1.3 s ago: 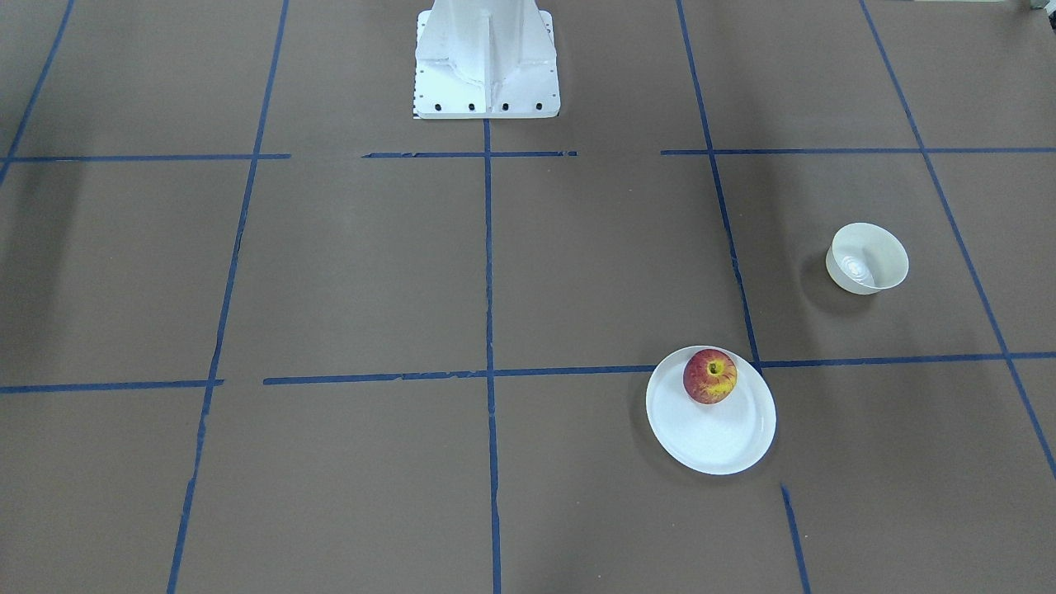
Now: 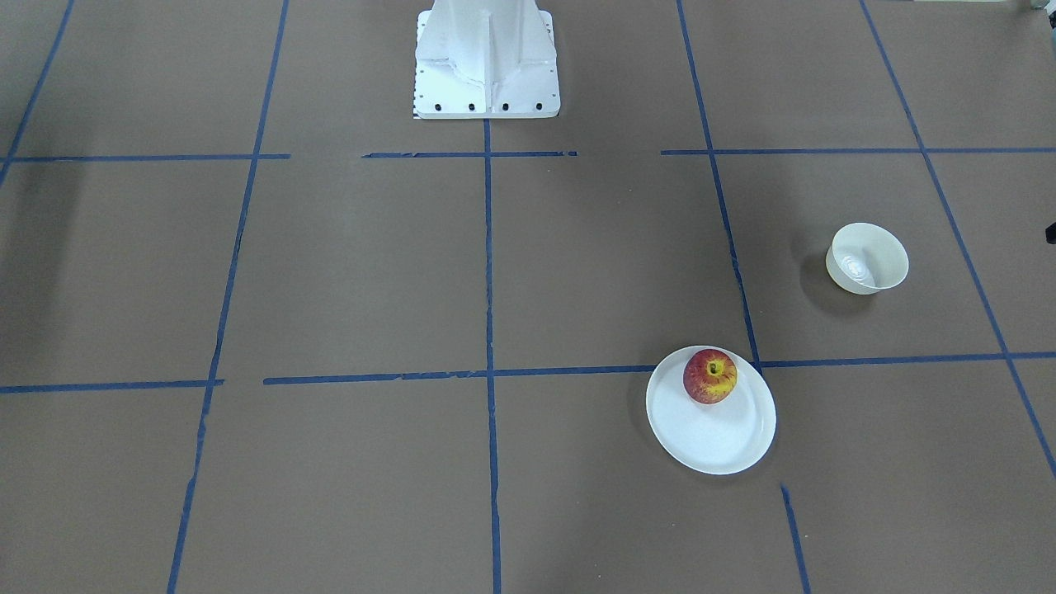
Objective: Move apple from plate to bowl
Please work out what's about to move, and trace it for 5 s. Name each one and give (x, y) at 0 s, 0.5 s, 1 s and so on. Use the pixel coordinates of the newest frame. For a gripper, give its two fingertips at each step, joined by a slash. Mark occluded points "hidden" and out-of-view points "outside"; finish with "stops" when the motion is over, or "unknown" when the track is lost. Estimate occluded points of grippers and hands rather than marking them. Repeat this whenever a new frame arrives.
red and yellow apple: (710, 376) (710, 376) (710, 376) (710, 376) (710, 376) (710, 376) (710, 376) (722, 375) (734, 374) (760, 357) (812, 314)
robot's left gripper: outside/(1049, 239) (928, 270)/(860, 253) (784, 265)/(721, 262) (752, 304)/(691, 305) (749, 362)/(690, 366) (747, 377)/(690, 381) (742, 383)/(685, 387) (736, 386)/(680, 390) (730, 388)/(687, 391) (773, 363)/(727, 366) (844, 296)/(801, 295)

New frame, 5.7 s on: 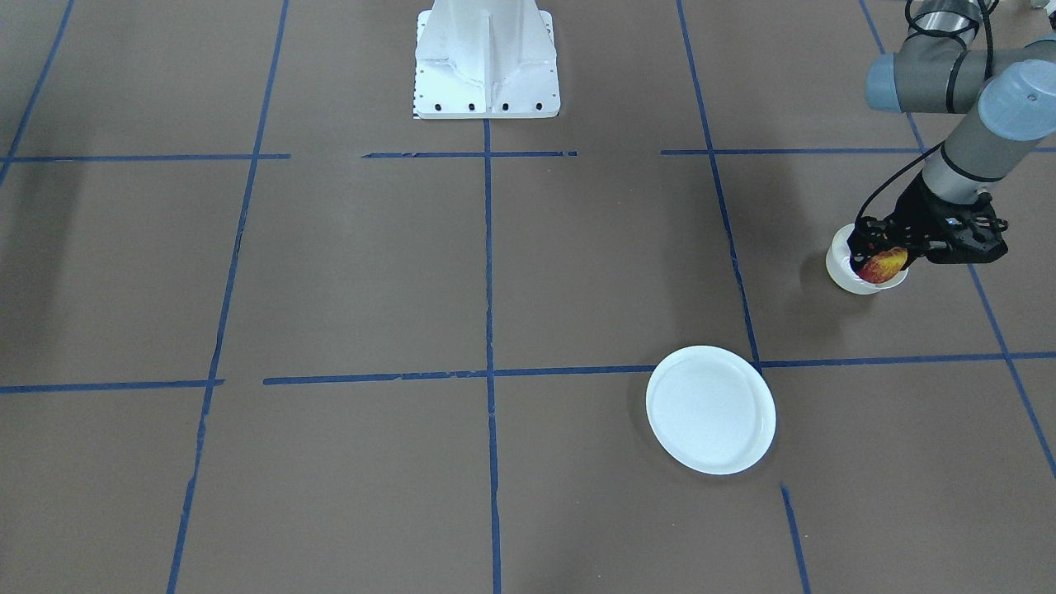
robot's left gripper: (893, 269)/(852, 269) (900, 263)/(859, 262) (904, 260)/(857, 260) (907, 255)/(852, 253) (1010, 269)/(944, 259) outside outside outside outside outside outside

